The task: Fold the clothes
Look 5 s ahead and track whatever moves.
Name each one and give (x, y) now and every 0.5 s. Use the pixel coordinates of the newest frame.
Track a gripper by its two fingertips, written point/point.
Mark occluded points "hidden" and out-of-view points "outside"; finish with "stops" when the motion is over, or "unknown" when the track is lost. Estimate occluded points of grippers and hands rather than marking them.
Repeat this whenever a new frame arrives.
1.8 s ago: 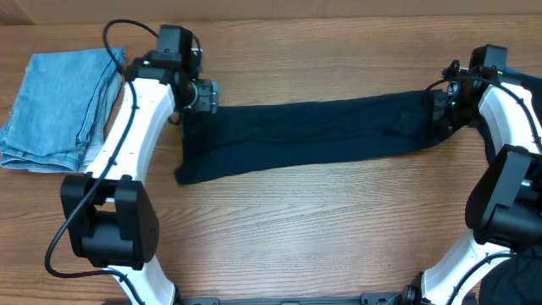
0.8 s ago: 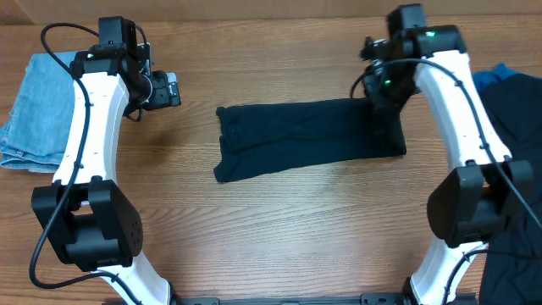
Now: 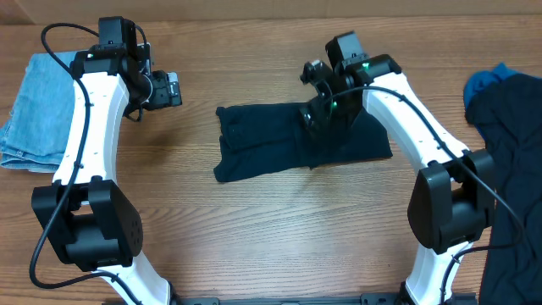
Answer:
robot's left gripper: (140, 106)/(177, 99) (191, 110)/(228, 106) (195, 124)/(231, 120) (186, 123)/(224, 119) (165, 122)/(204, 115) (165, 122)/(203, 115) (165, 122)/(203, 114) (254, 96)/(259, 96) (275, 118)/(277, 118) (272, 89)/(272, 89) (281, 128)/(282, 128)
robot's right gripper: (302, 129)/(328, 106) (338, 111)/(370, 101) (364, 138)/(388, 133) (393, 116)/(393, 116) (358, 96)/(358, 96) (296, 124)/(298, 121) (279, 139)/(298, 118) (325, 118)/(325, 118) (336, 145)/(336, 145) (336, 146)/(337, 146) (332, 104)/(335, 103)

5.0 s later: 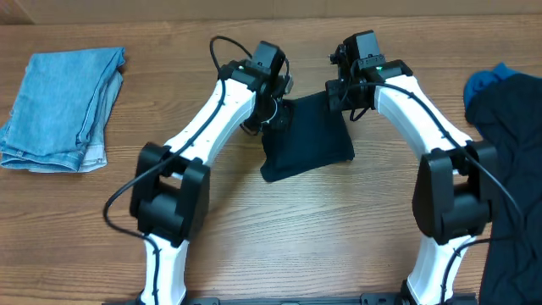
dark navy garment: (305, 136) (305, 136) (305, 135) (306, 135) (306, 135) (301, 130) (296, 126) (217, 109) (139, 92) (75, 79) (71, 86)
robot's left gripper: (281, 128)/(282, 128) (282, 123)/(282, 123) (275, 133)/(278, 133) (274, 111)/(279, 111) (253, 135)/(288, 133) (272, 129)/(303, 128) (277, 123)/(279, 123) (119, 36)/(121, 34) (46, 33)/(47, 30) (52, 91)/(53, 88) (34, 89)/(36, 87)
robot's right gripper: (332, 104)/(335, 103) (335, 114)/(336, 114) (339, 150)/(342, 149) (332, 120)/(338, 119) (329, 116)/(346, 113) (328, 130)/(329, 130) (343, 91)/(381, 88) (354, 102)/(392, 101) (354, 109)/(392, 109) stops

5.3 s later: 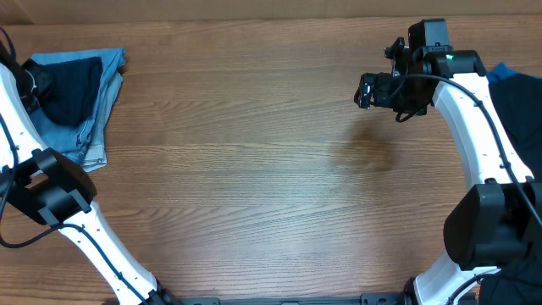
dark navy garment: (69, 90) (59, 101) stops
robot's left gripper: (39, 100)/(42, 98) (18, 127)/(50, 96) (25, 110)/(25, 110) (45, 134)/(45, 134) (77, 142)/(77, 142) outside (25, 126)/(25, 126) (18, 108)/(25, 104) outside/(36, 25) stops
robot's right gripper: (354, 106)/(392, 106) (354, 107)/(392, 107) (365, 103)/(405, 103) (372, 100)/(414, 99) (415, 90)/(460, 96) stops

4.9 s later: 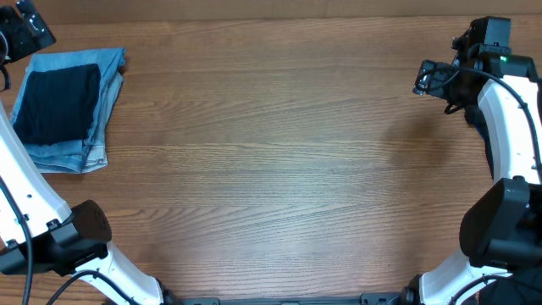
robot's left gripper: outside/(36, 25) outside/(36, 25) outside/(36, 24) outside/(36, 24) outside/(36, 24) outside/(36, 24) outside/(36, 24) outside/(36, 24) outside/(36, 25) outside (1, 244)/(89, 212)
robot's right gripper: (415, 90)/(460, 96) (441, 73)/(513, 70) (416, 227)/(479, 211) (372, 176)/(421, 162) (366, 175)/(412, 163) (373, 176)/(419, 168) stops

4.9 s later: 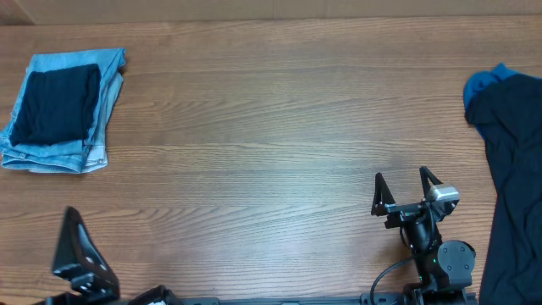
robot's left gripper: outside/(66, 205) (51, 197)/(113, 172) (114, 145)/(163, 143) (135, 164)/(181, 162) (139, 175)/(183, 171) (131, 181)/(177, 174) (121, 187)/(167, 175) stops

